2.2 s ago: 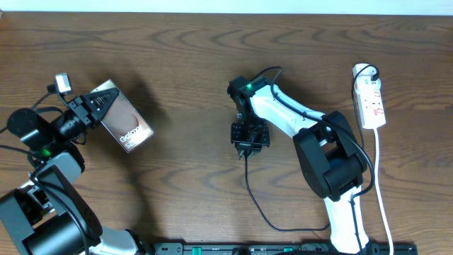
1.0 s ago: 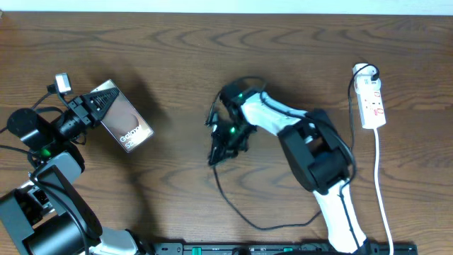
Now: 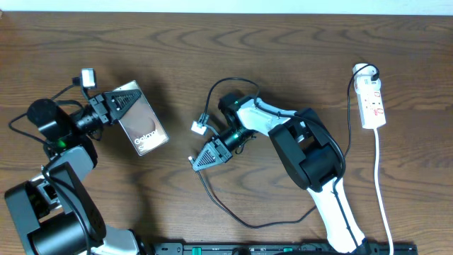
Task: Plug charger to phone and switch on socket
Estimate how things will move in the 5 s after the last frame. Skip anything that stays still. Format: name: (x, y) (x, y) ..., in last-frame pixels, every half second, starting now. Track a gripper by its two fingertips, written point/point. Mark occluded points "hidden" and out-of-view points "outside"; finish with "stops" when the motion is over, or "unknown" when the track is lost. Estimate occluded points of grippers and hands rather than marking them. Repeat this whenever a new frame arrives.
Galaxy smartphone: (139, 118) (144, 117) (150, 114) (153, 113) (155, 113) (156, 113) (156, 113) (155, 112) (154, 110) stops
black charger cable: (298, 221) (291, 212) (287, 209) (285, 208) (284, 207) (283, 207) stops
robot's left gripper: (139, 93)/(139, 93) (143, 92)/(143, 92) (151, 90)/(151, 90) (152, 88)/(152, 88) (158, 89)/(158, 89) stops
robot's right gripper: (194, 167)/(194, 167) (185, 157)/(185, 157) (179, 155)/(179, 155) (177, 157)/(177, 157) (175, 156)/(175, 156) (175, 156)/(175, 156) (174, 154)/(174, 154) (174, 154)/(174, 154) (172, 151)/(172, 151) stops

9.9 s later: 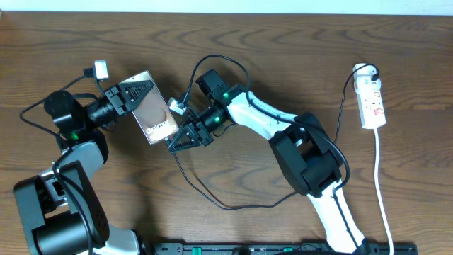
Galaxy smartphone: (149, 108) (148, 108) (147, 109) (144, 109) stops
robot's left gripper: (151, 84)/(151, 83) (150, 83)/(151, 83) (147, 85)/(147, 85) (147, 84)/(147, 84) (138, 84)/(138, 84) (139, 86)/(139, 85) (144, 87)/(144, 87) stops

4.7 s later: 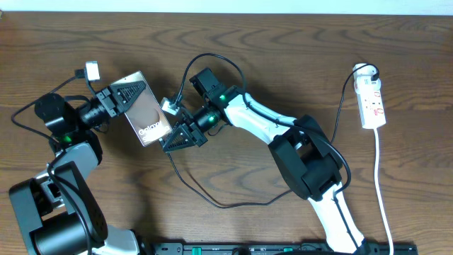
Galaxy smartphone: (142, 108) (142, 108) (139, 109) (128, 112) (120, 114) (122, 116) (124, 119) stops
black charger cable: (275, 200) (275, 200) (275, 200) (276, 200) (277, 201) (285, 202) (292, 200) (296, 199) (301, 200) stops
robot's left gripper: (144, 85)/(144, 85) (144, 84)/(144, 84) (145, 84)/(145, 84) (128, 88)/(128, 88) (120, 90)/(120, 90) (122, 93)/(122, 93) stops
robot's right gripper: (163, 149)/(163, 149) (164, 148)/(164, 148) (165, 147)/(165, 147) (167, 147)/(167, 147) (169, 148)/(169, 148) (178, 147)/(178, 147) (186, 142)/(186, 142) (204, 132)/(204, 132) (226, 126)/(226, 126) (230, 125)/(230, 125) (230, 125)/(231, 125)

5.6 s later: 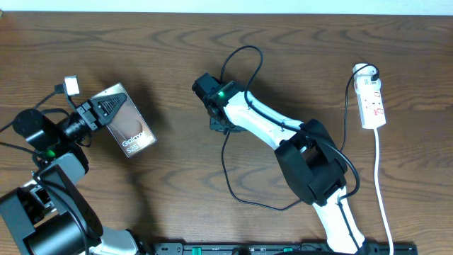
black charger cable: (302, 200) (302, 200) (300, 199) (294, 200) (287, 203) (283, 205) (275, 204) stops
robot's right gripper: (229, 125)/(234, 125) (227, 126)/(233, 127) (229, 126)/(229, 126) (187, 130)/(187, 130) (180, 145)/(180, 145) (170, 155)/(170, 155) (160, 154)/(160, 154) stops

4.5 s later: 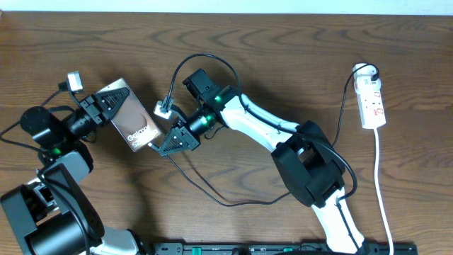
black charger cable: (273, 203) (273, 203) (273, 203) (273, 203) (273, 203) (273, 203) (272, 202) (266, 197) (264, 196) (268, 195) (288, 200)
robot's right gripper: (160, 152)/(160, 152) (161, 153)/(161, 153) (161, 153)/(161, 153) (161, 153)/(161, 153) (161, 154)/(161, 154) (160, 153)/(160, 153) (157, 151)/(157, 151) (154, 146)/(154, 146) (149, 142)/(149, 142) (153, 141)/(153, 141) (181, 132)/(181, 132)

